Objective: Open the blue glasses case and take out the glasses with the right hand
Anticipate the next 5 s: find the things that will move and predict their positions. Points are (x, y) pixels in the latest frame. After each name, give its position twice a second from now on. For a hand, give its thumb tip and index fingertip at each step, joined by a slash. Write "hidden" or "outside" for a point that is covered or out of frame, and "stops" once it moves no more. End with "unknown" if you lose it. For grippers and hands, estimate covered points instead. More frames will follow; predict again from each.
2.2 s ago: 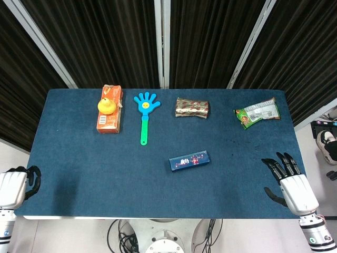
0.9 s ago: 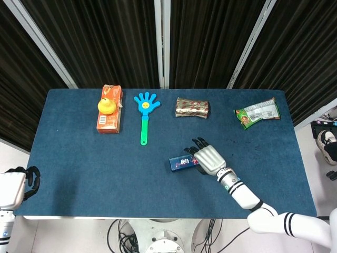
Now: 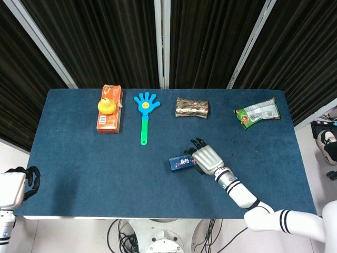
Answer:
blue glasses case: (190, 161) (193, 164) (199, 162) (201, 159) (201, 158) (206, 151) (206, 151) (207, 154) (198, 160) (193, 164) (192, 164)
thin-framed glasses: hidden (196, 164) (200, 166) (202, 166) (202, 166) (202, 154) (202, 154) (201, 157) (192, 157) (188, 156) (189, 156)
right robot hand: (195, 166)/(185, 152) (199, 164)/(190, 154) (204, 157)/(195, 143) (196, 156)/(185, 140) (181, 163)/(166, 148) (193, 154)/(178, 128) (205, 157)/(191, 131) (203, 166)/(186, 140) (183, 160)/(167, 137) (178, 156)/(162, 133) (184, 155)/(172, 137)

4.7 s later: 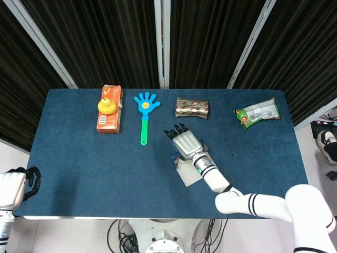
blue glasses case: (192, 164) (192, 164) (192, 164) (193, 164) (191, 159) (190, 155) (189, 153) stops
thin-framed glasses: (189, 156) (189, 156) (189, 156) (189, 156) (187, 152) (186, 151) (190, 160) (192, 163) (192, 163) (192, 163) (190, 168)
right robot hand: (180, 157)/(164, 131) (187, 154)/(177, 140) (189, 153)/(183, 143) (189, 152)/(183, 143) (187, 150)/(181, 140) (187, 149)/(182, 137) (186, 147)/(180, 134) (189, 154)/(183, 141) (193, 160)/(187, 148) (194, 162)/(189, 153) (189, 166)/(185, 158)

